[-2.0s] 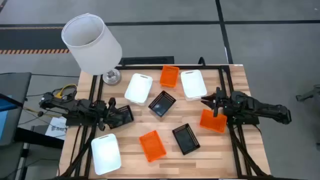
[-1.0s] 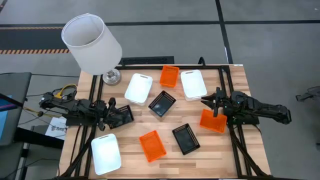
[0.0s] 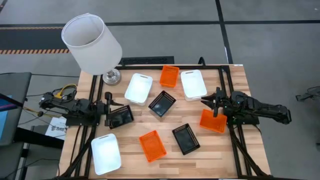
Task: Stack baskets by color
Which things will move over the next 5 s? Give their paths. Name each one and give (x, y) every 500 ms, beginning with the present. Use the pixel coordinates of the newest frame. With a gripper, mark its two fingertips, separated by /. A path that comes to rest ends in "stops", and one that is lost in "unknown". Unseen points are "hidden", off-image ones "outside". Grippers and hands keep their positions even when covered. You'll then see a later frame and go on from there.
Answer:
orange plastic basket: (214, 121) (214, 121) (214, 121) (214, 121) (214, 121) (214, 121) (213, 121) (210, 119) (197, 105) (173, 75) (169, 70)
robot's left gripper: (124, 106)/(123, 112) (119, 96)/(117, 97) (115, 86)/(113, 85) (107, 76)/(106, 77) (114, 82)/(114, 83) (114, 82)/(114, 83) (113, 81)/(114, 82) stops
robot's right gripper: (200, 100)/(201, 97) (200, 99)/(201, 97) (204, 90)/(204, 89) (203, 83)/(207, 81) (214, 111)/(217, 106) (212, 116)/(215, 110) (214, 114)/(215, 111) (214, 113)/(214, 113) (201, 102)/(201, 102) (177, 71)/(177, 71) (176, 73)/(176, 73)

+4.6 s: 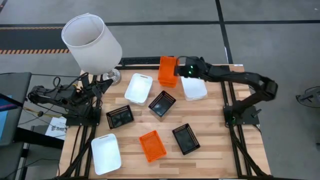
orange plastic basket: (168, 69) (170, 71) (171, 72) (172, 74) (172, 75) stops
robot's right gripper: (175, 70)/(175, 70) (177, 73)/(177, 73) (179, 72)/(179, 73) (179, 73)/(180, 73) (179, 74)/(180, 74) (178, 73)/(181, 73) (193, 75)/(198, 74) (189, 91)/(193, 89) (196, 105)/(199, 102) (190, 93)/(193, 91) (195, 102)/(198, 99)

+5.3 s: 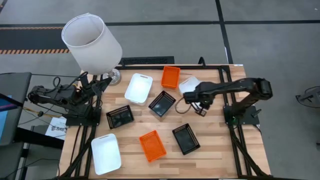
white plastic basket: (194, 92) (194, 92) (194, 92) (194, 93) (186, 88) (172, 78) (159, 69) (151, 70) (147, 77) (145, 83) (150, 86)
white plastic basket: (138, 89) (138, 89) (138, 89) (138, 89) (138, 89) (138, 89) (138, 89) (139, 89) (139, 89) (141, 89) (148, 90)
robot's right gripper: (209, 104)/(211, 101) (207, 96)/(211, 96) (208, 100)/(214, 101) (202, 102)/(208, 104) (207, 106)/(208, 106) (205, 86)/(205, 86) (174, 57)/(174, 57) (149, 63)/(149, 63) (143, 70)/(143, 70) (147, 72)/(147, 72) (151, 74)/(151, 74)

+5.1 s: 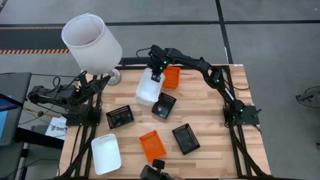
black plastic basket: (164, 105) (167, 107) (167, 107) (167, 107) (167, 107) (167, 107) (167, 107) (167, 107) (167, 107) (167, 107) (170, 108)
black plastic basket: (186, 139) (186, 139) (186, 139) (186, 139) (186, 139) (186, 139) (186, 140) (183, 132) (177, 121) (170, 109) (170, 107)
robot's left gripper: (110, 76)/(110, 76) (110, 76)/(110, 76) (110, 76)/(110, 76) (112, 79)/(113, 80) (113, 81)/(114, 82) stops
robot's right gripper: (152, 75)/(152, 75) (153, 77)/(153, 77) (153, 78)/(153, 75) (163, 76)/(166, 71) (181, 108)/(186, 102) (191, 135)/(198, 132) (188, 140)/(193, 137) (188, 136)/(189, 136) (176, 102)/(176, 102) (170, 107)/(170, 107) (174, 113)/(174, 113)

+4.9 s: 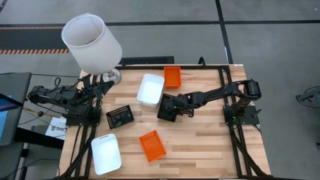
black plastic basket: (169, 109) (175, 107) (180, 103) (181, 100) stops
black plastic basket: (169, 107) (175, 106) (180, 102) (181, 100) stops
black plastic basket: (120, 116) (120, 116) (120, 116) (120, 116) (120, 116) (120, 116) (120, 116) (120, 116) (138, 120) (149, 122) (151, 122)
robot's left gripper: (113, 82)/(114, 83) (113, 82)/(114, 83) (113, 81)/(114, 82) (113, 81)/(114, 82) (113, 81)/(114, 82) (117, 98)/(119, 99) (113, 107)/(117, 110) (119, 112)/(122, 115) (141, 120)/(145, 122) (170, 121)/(173, 123) (160, 113)/(163, 117)
robot's right gripper: (173, 113)/(173, 113) (183, 113)/(183, 113) (185, 106)/(187, 106) (182, 101)/(189, 100) (182, 98)/(190, 97) (181, 96)/(189, 94) (181, 104)/(188, 102) (182, 113)/(189, 110) (185, 122)/(191, 116) (188, 120)/(195, 114) (190, 123)/(197, 118)

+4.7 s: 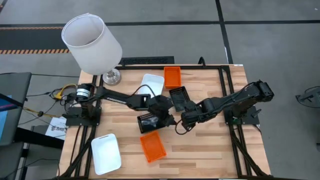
black plastic basket: (151, 122) (151, 122) (151, 122) (151, 122) (156, 121) (169, 106) (179, 96) (183, 94) (183, 97) stops
orange plastic basket: (153, 147) (153, 147) (153, 147) (154, 148) (160, 160) (163, 163) stops
robot's left gripper: (174, 122)/(176, 124) (146, 112)/(149, 116) (126, 106)/(131, 109) (123, 108)/(127, 111) (121, 107)/(126, 110) (120, 105)/(125, 109) (120, 103)/(125, 107) stops
robot's right gripper: (190, 121)/(196, 115) (182, 125)/(189, 119) (163, 122)/(169, 117) (159, 122)/(165, 118) (162, 119)/(163, 118) (179, 94)/(179, 94) (187, 82)/(187, 82) (181, 83)/(181, 83) (181, 86)/(181, 85) (180, 87)/(180, 87) (179, 88)/(179, 88)

